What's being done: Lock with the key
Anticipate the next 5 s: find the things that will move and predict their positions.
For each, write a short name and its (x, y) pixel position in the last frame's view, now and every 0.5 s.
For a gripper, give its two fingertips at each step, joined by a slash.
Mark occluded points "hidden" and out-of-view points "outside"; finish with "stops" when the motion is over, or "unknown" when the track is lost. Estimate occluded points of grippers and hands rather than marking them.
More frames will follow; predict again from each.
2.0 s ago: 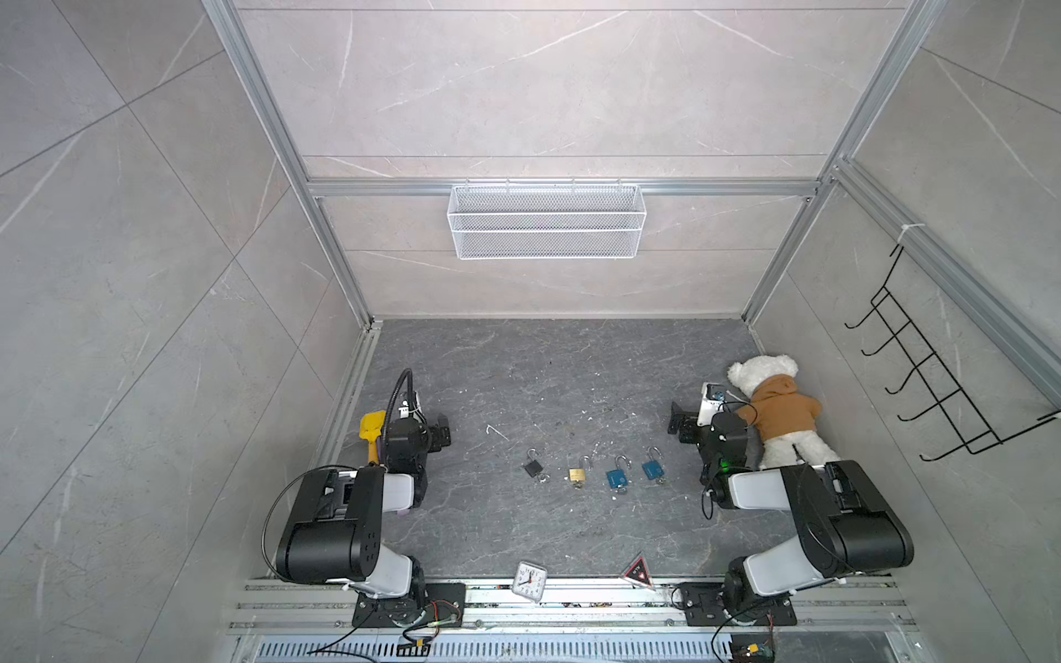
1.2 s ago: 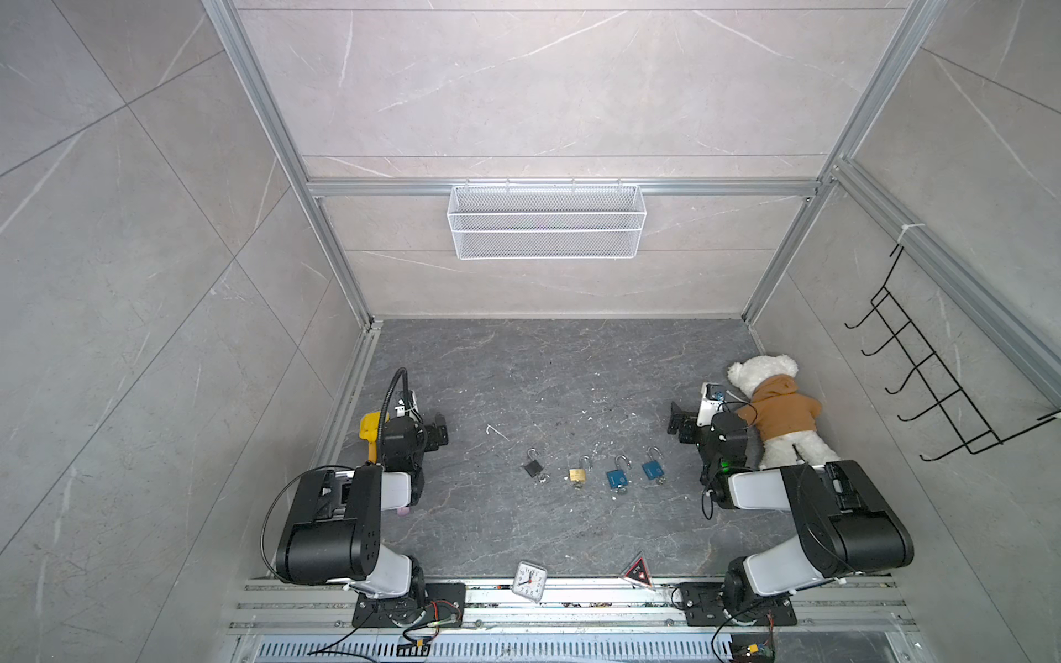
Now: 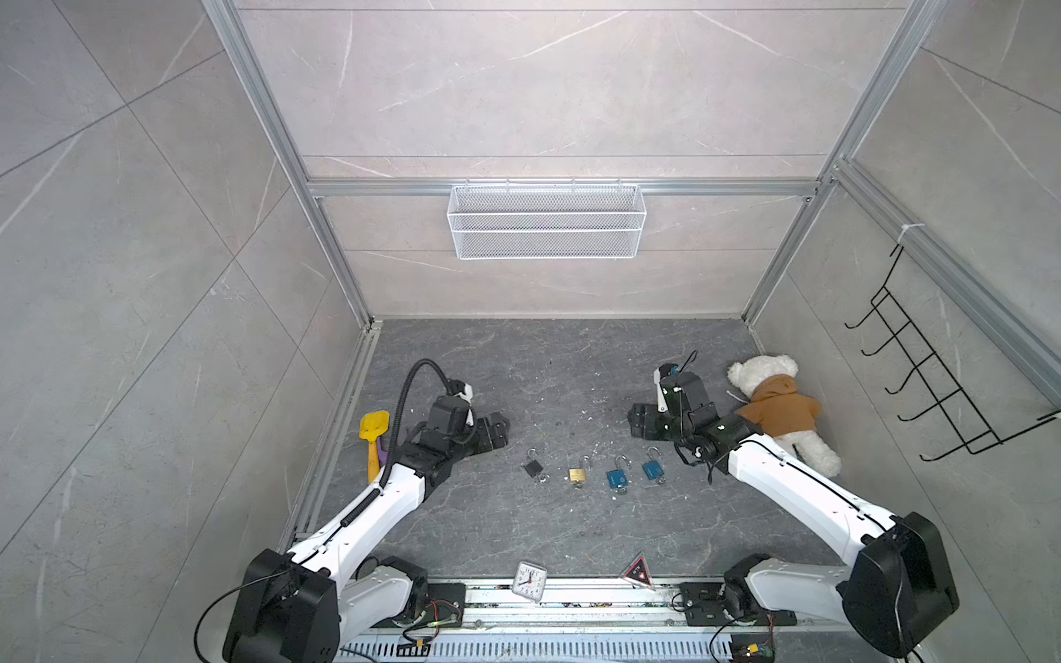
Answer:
left gripper: (506, 424)/(506, 443) (540, 438)/(540, 456) (544, 434)/(544, 452) (546, 435)/(546, 453) (549, 438)/(549, 454) (552, 439)/(550, 456) (554, 443)/(552, 457) (555, 444)/(554, 459) (562, 444)/(560, 457) (569, 443)/(566, 455) (574, 442)/(571, 453)
right gripper: (632, 411)/(632, 433) (642, 451)/(643, 474) (642, 452)/(643, 476) (640, 455)/(642, 476) (637, 457)/(640, 477) (635, 461)/(638, 477) (635, 462)/(638, 477) (635, 462)/(638, 477) (625, 458)/(629, 473) (601, 456)/(606, 471) (579, 457)/(586, 471)

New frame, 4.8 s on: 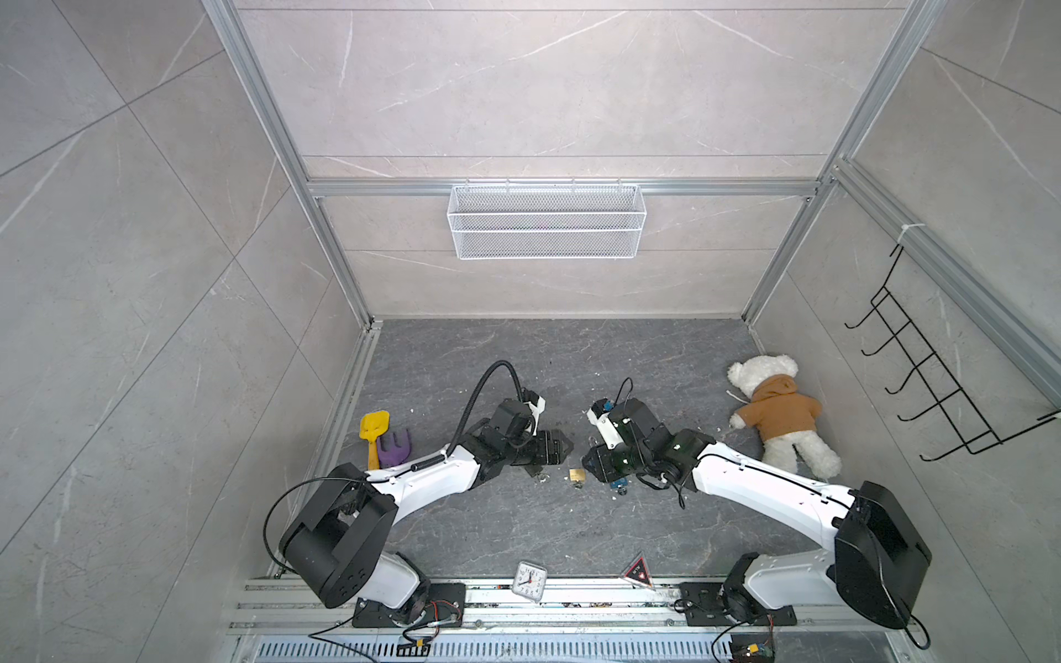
blue padlock: hidden hidden hidden hidden hidden (550, 405) (540, 381) (542, 381) (544, 378) (549, 379) (560, 388)
left gripper: (572, 443)/(569, 454) (577, 441)/(574, 452) (578, 439)/(575, 449) (577, 436)/(574, 446) (566, 419)/(563, 430) (549, 388)/(545, 399) (535, 368)/(532, 376) (535, 368)/(532, 376) (539, 365)/(536, 373) (542, 366)/(539, 375) (542, 380)/(540, 387)
right gripper: (584, 457)/(590, 471) (572, 457)/(579, 471) (568, 457)/(574, 470) (564, 456)/(571, 468) (561, 436)/(567, 448) (558, 404)/(559, 414) (552, 390)/(549, 398) (549, 383)/(542, 391) (552, 380)/(545, 388) (557, 380)/(551, 388) (569, 386)/(566, 395)

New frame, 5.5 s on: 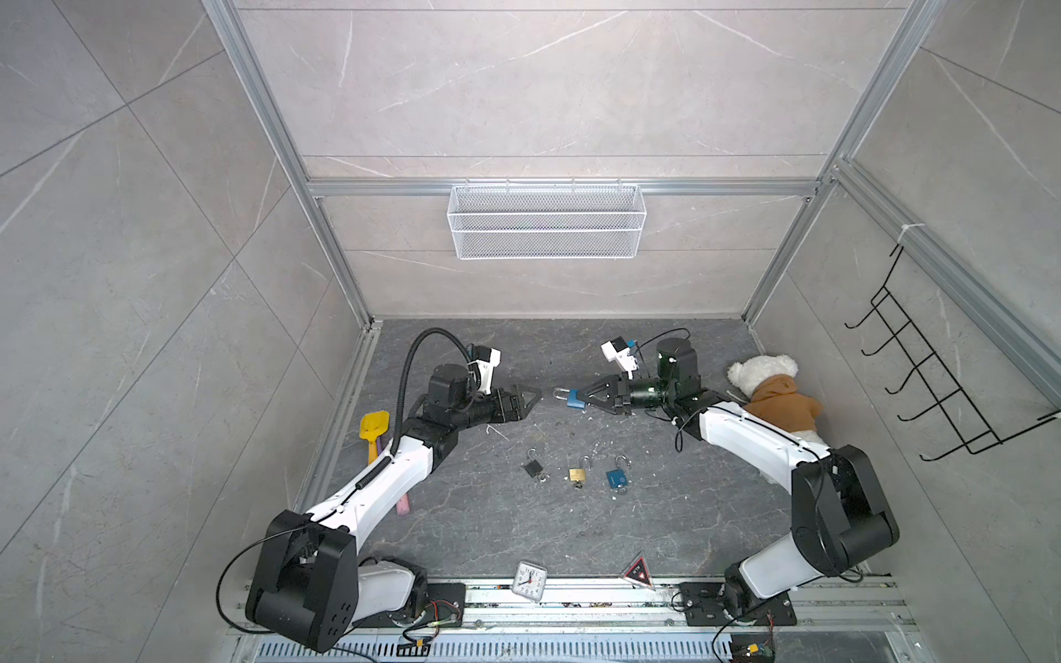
blue padlock: (572, 398) (574, 407) (575, 408) (575, 408) (574, 406) (575, 407) (579, 410) (584, 414) (585, 416) (583, 417) (578, 421)
left gripper: (542, 393)/(540, 399) (558, 399)/(556, 405) (567, 401)/(565, 406) (564, 401)/(562, 407) (561, 404)/(559, 410) (560, 406)/(559, 412) (561, 409)/(560, 416) (564, 414)/(562, 420) (569, 416)/(567, 423) (568, 417)/(566, 424) (564, 420)/(575, 433)

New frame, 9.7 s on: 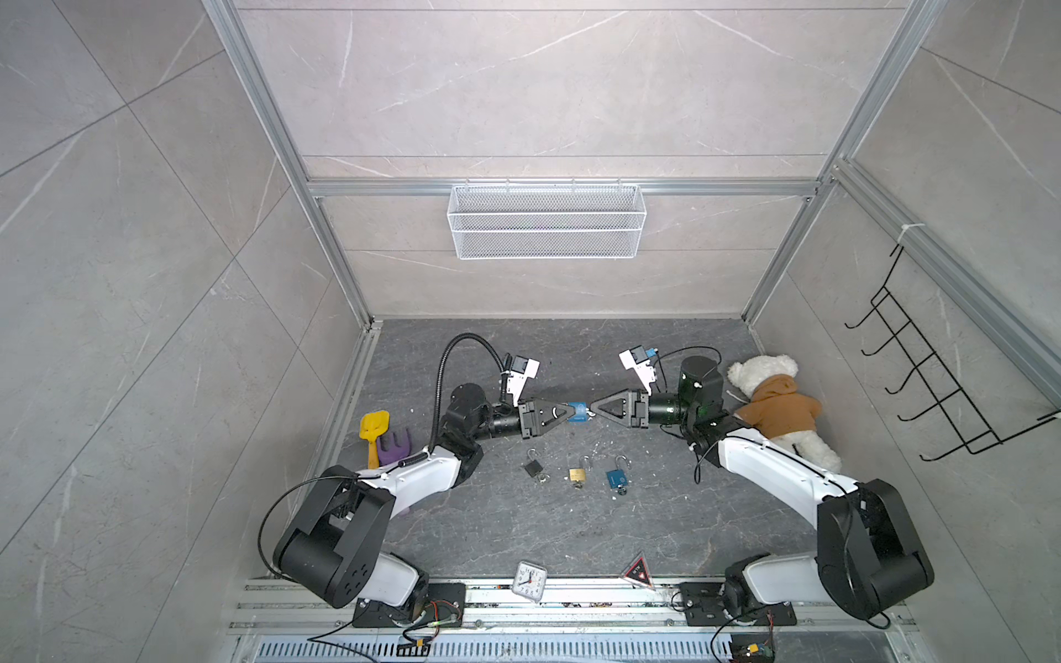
blue padlock: (577, 413) (579, 413) (579, 414) (579, 414) (579, 414) (573, 411) (570, 405) (597, 420) (624, 435) (639, 444) (638, 443)
small silver key: (594, 411) (594, 413) (594, 414) (594, 414) (594, 416) (596, 413) (623, 399) hidden hidden hidden hidden
left gripper: (570, 406)/(570, 414) (572, 408)/(572, 416) (574, 409)/(574, 418) (574, 409)/(574, 418) (574, 409)/(574, 418) (568, 406)/(568, 414) (567, 400)/(567, 407) (595, 414)/(592, 420) (623, 428)/(618, 433) (640, 435)/(632, 440) (642, 434)/(630, 439)
right gripper: (590, 404)/(592, 411) (590, 404)/(592, 411) (590, 408)/(592, 414) (590, 409)/(592, 416) (590, 411)/(592, 418) (597, 409)/(598, 415) (629, 399)/(629, 405) (640, 411)/(640, 418) (650, 423)/(651, 430) (656, 431)/(658, 438) (655, 433)/(657, 439)

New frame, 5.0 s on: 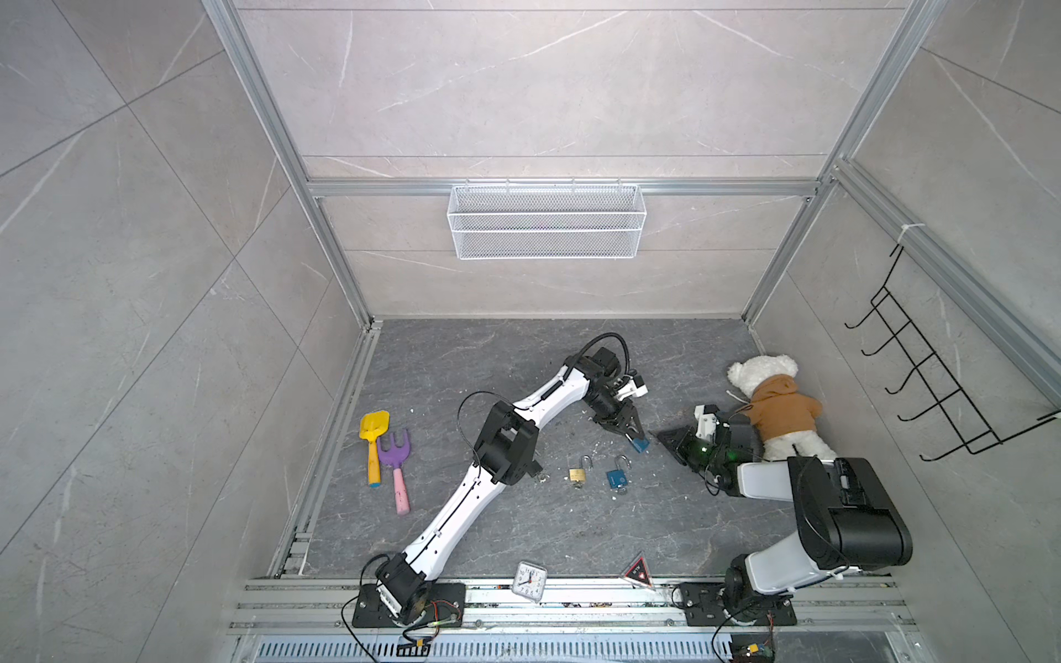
left gripper: (642, 434)/(630, 439) (643, 424)/(628, 428) (637, 386)/(623, 394) (610, 398)/(595, 413) (577, 430)/(563, 450) (570, 437)/(557, 457) (572, 438)/(558, 457) (572, 439)/(559, 457) (570, 438)/(557, 457) (565, 433)/(555, 451) (577, 433)/(565, 446)
right gripper: (655, 433)/(657, 439) (658, 431)/(660, 438) (653, 408)/(655, 416) (627, 439)/(629, 452) (609, 458)/(613, 479) (606, 466)/(613, 488) (605, 469)/(612, 490) (605, 471)/(612, 491) (605, 472)/(612, 489) (589, 464)/(597, 477) (579, 462)/(587, 474)

